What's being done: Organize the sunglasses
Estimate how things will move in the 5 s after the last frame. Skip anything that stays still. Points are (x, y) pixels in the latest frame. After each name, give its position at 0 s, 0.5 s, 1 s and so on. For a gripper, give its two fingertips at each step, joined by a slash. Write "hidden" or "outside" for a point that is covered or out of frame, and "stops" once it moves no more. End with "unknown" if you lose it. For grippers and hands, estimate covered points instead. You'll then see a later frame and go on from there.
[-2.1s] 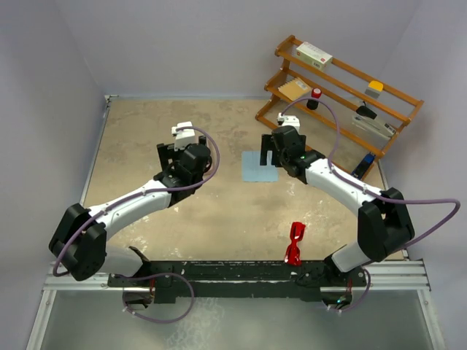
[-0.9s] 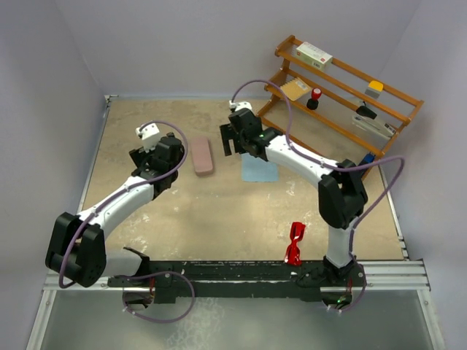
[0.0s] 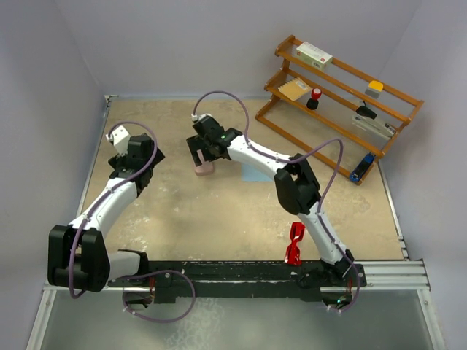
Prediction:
pink glasses case: (202, 156) (202, 156) (203, 157) (210, 167) (221, 183) (219, 204) (218, 207) (221, 208) (222, 218) stops
robot's right gripper: (199, 161)/(219, 153) (193, 162)/(214, 154) (194, 165)/(213, 158) (202, 172)/(217, 166) (215, 190)/(230, 182) (213, 212)/(227, 202) (212, 216)/(228, 205) (216, 212)/(233, 201) (213, 222)/(229, 212) (225, 232)/(225, 232) (230, 236)/(230, 236)

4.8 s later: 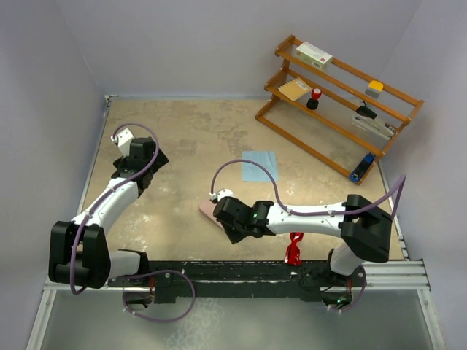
pink glasses case: (221, 218) (221, 216) (215, 211) (210, 203) (207, 203) (207, 203) (207, 203) (207, 203) (206, 203) (204, 204) (212, 205)
robot's left gripper: (138, 172)/(159, 157) (138, 172)/(159, 157) (138, 173)/(159, 158) (138, 173)/(159, 158) (138, 174)/(159, 159) (133, 171)/(154, 155) (132, 174)/(152, 157) (132, 174)/(153, 157) (132, 175)/(152, 158) stops
robot's right gripper: (230, 236)/(230, 236) (232, 238)/(232, 238) (238, 225)/(238, 225) (223, 195)/(223, 195) (215, 185)/(216, 185) (205, 187)/(218, 179) (195, 206)/(212, 195) (198, 211)/(217, 200) (198, 214)/(216, 203) (198, 214)/(213, 204) (208, 216)/(223, 206)

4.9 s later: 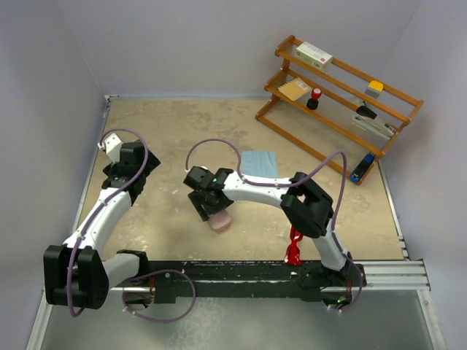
pink glasses case: (210, 210) (229, 171) (233, 161) (236, 164) (229, 170) (221, 163) (217, 165) stops
robot's left gripper: (129, 177)/(150, 159) (149, 163)/(167, 149) (189, 146)/(202, 141) (197, 151)/(206, 151) (202, 153)/(206, 159) (211, 149)/(211, 158) (217, 146)/(216, 157) (221, 148)/(220, 159) (221, 149)/(220, 161) stops
robot's right gripper: (207, 217)/(222, 207) (217, 181)/(233, 171) (227, 170)/(241, 161) (231, 175)/(240, 167) (226, 181)/(231, 173) (220, 172)/(222, 165) (218, 175)/(218, 168) stops

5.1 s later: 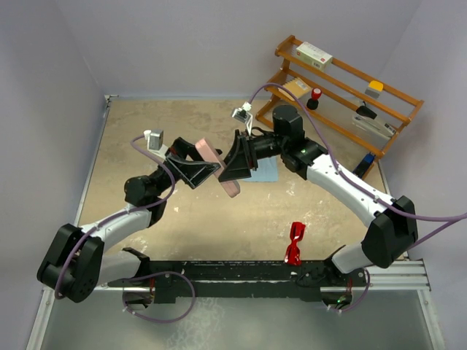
pink glasses case: (217, 168) (218, 167) (217, 164) (214, 157) (211, 148) (206, 142) (202, 142) (200, 141) (201, 141) (203, 133) (210, 133)
robot's left gripper: (220, 151)/(219, 163) (221, 152)/(219, 162) (219, 151)/(217, 162) (216, 146)/(214, 155) (213, 134)/(210, 145) (208, 130)/(204, 144) (201, 132)/(197, 152) (199, 140)/(194, 161) (198, 140)/(198, 163) (182, 127)/(189, 144) (174, 120)/(183, 126)
robot's right gripper: (219, 177)/(218, 170) (220, 177)/(219, 169) (220, 174)/(217, 167) (221, 164)/(213, 162) (218, 151)/(208, 149) (217, 146)/(205, 144) (217, 140)/(202, 138) (218, 131)/(202, 131) (218, 130)/(202, 131) (220, 121)/(207, 126) (226, 123)/(218, 131)

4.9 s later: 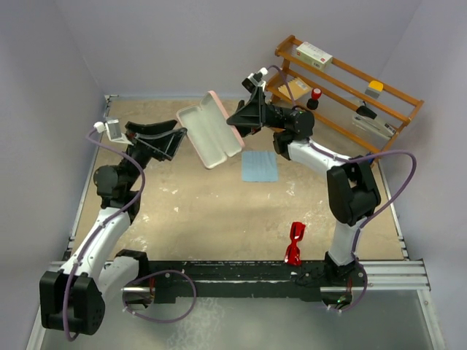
pink glasses case: (210, 131) (211, 141) (212, 157) (212, 169) (209, 174) (206, 177) stops
robot's left gripper: (175, 120)/(184, 127) (157, 122)/(168, 120) (155, 121)/(166, 119) (156, 121)/(167, 119) (158, 124)/(168, 121) (158, 124)/(168, 122) (158, 124)/(168, 122) (157, 123)/(168, 119) (157, 129)/(168, 125) stops
robot's right gripper: (226, 123)/(218, 130) (225, 129)/(218, 137) (222, 150)/(220, 159) (220, 162)/(220, 169) (210, 166)/(214, 171) (210, 169)/(215, 173) (209, 166)/(216, 169) (216, 154)/(222, 154) (223, 194)/(223, 194) (223, 190)/(223, 190) (223, 183)/(223, 183)

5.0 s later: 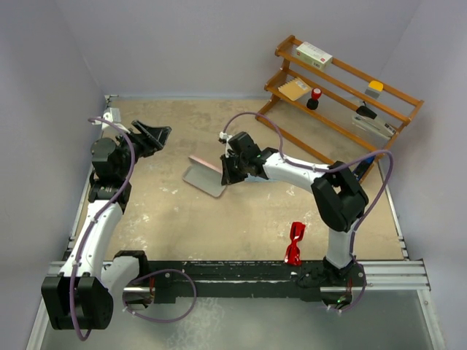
robot's left gripper: (157, 132)/(169, 128) (158, 133)/(169, 128) (158, 133)/(169, 128) (157, 134)/(169, 130) (157, 136)/(169, 132) (157, 137)/(169, 132) (157, 137)/(169, 133) (157, 137)/(169, 133) (158, 142)/(170, 138) (188, 147)/(200, 145) (214, 150)/(226, 150)
robot's right gripper: (223, 182)/(223, 182) (227, 165)/(227, 165) (231, 175)/(231, 175) (230, 181)/(230, 181) (236, 176)/(236, 176) (235, 177)/(235, 177) (230, 180)/(230, 180) (230, 181)/(230, 181) (237, 172)/(237, 172) (246, 182)/(246, 182) (259, 170)/(266, 170)

